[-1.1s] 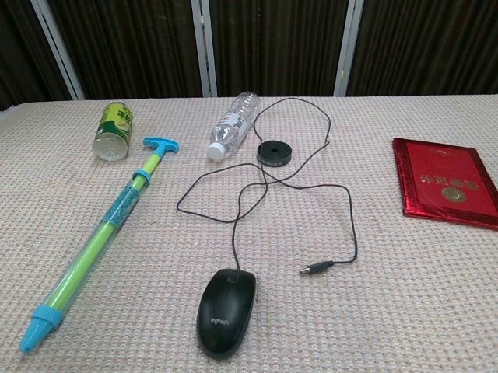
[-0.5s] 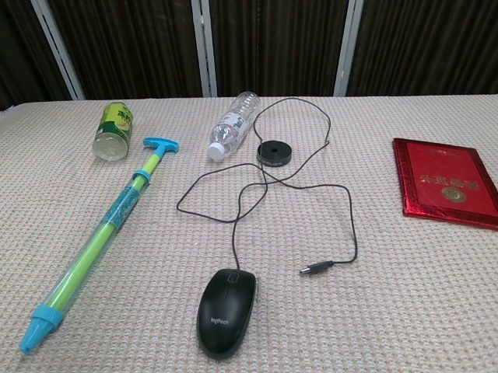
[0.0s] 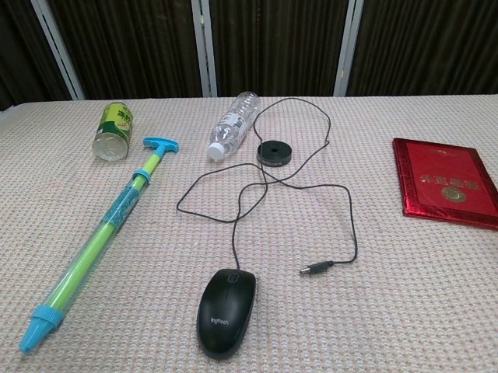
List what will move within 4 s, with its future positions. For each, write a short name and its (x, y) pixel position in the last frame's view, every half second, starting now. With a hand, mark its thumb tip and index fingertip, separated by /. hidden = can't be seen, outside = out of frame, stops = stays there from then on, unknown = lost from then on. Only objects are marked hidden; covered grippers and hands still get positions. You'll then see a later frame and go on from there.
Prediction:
black USB plug of mouse cable: (316, 268) (316, 268) (316, 268) (316, 268) (316, 268) (315, 270) (317, 274) (318, 205) (369, 125)
right robot hand: outside outside (365, 250)/(355, 222) (338, 275)/(328, 252) (321, 274)/(310, 255) (318, 277)/(310, 259) (314, 279)/(316, 268) (317, 209)/(322, 200) (368, 132)/(376, 126)

